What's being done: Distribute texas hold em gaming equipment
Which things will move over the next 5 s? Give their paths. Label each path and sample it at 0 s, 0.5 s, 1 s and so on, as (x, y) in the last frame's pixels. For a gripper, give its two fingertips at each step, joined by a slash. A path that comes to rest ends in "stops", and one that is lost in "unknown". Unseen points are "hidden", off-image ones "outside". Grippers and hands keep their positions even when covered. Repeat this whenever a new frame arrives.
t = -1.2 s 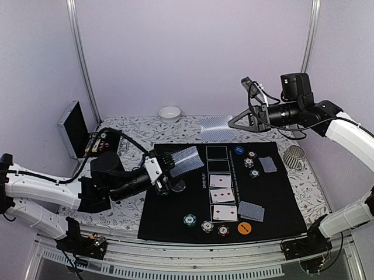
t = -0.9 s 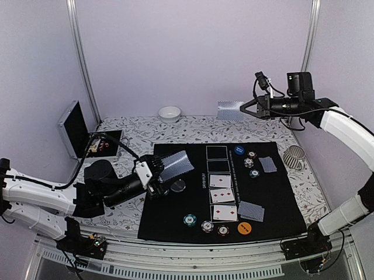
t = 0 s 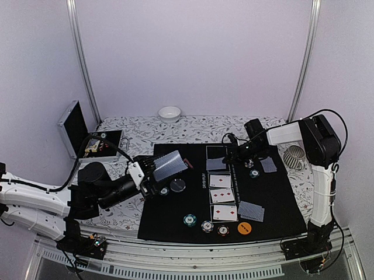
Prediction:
blue-backed deck of cards: (169, 166) (170, 165) (171, 164) (175, 163) (178, 164) (179, 164) (179, 164) (178, 163) (169, 167) (156, 170) (148, 171)
blue-backed playing card: (169, 165) (170, 164) (171, 163) (175, 162) (178, 163) (180, 163) (182, 161) (185, 156) (205, 134) (216, 131) (215, 149)
left gripper: (161, 156)/(169, 178) (161, 155)/(169, 178) (163, 154)/(171, 177) (166, 152)/(175, 177) (170, 152)/(179, 178) (171, 152)/(180, 178) (171, 152)/(180, 178) (169, 151)/(177, 177) (161, 157)/(169, 179) (149, 162)/(157, 182) (142, 163)/(150, 182)
right gripper: (223, 160)/(223, 162) (226, 157)/(226, 161) (229, 133)/(236, 145) (225, 104)/(235, 121) (203, 129)/(199, 142) (188, 150)/(185, 158) (189, 154)/(188, 157) (194, 149)/(194, 151) (211, 128)/(212, 131) (221, 128)/(221, 130) (219, 146)/(220, 147)

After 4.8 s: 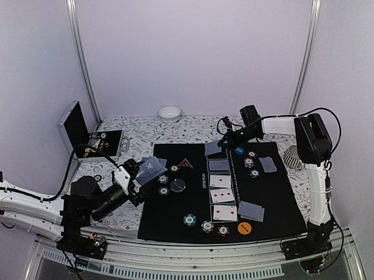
blue-backed deck of cards: (150, 170) (146, 171) (141, 172) (136, 180) (132, 191) (131, 197) stops
left gripper: (143, 162)/(151, 182) (140, 164)/(149, 182) (133, 166)/(145, 181) (128, 174)/(142, 186) (124, 184)/(138, 193) (124, 191)/(138, 196) (125, 190)/(138, 190) (118, 174)/(132, 172) (109, 154)/(125, 152) (89, 152)/(98, 150) (88, 151)/(103, 152)
right gripper: (218, 143)/(218, 145) (221, 148)/(222, 150) (222, 149)/(222, 151) (224, 134)/(228, 138) (227, 114)/(237, 120) (232, 102)/(244, 110) (234, 103)/(246, 110) (254, 107)/(265, 119) (279, 111)/(287, 129) (299, 144)/(293, 159) (288, 153)/(285, 168)

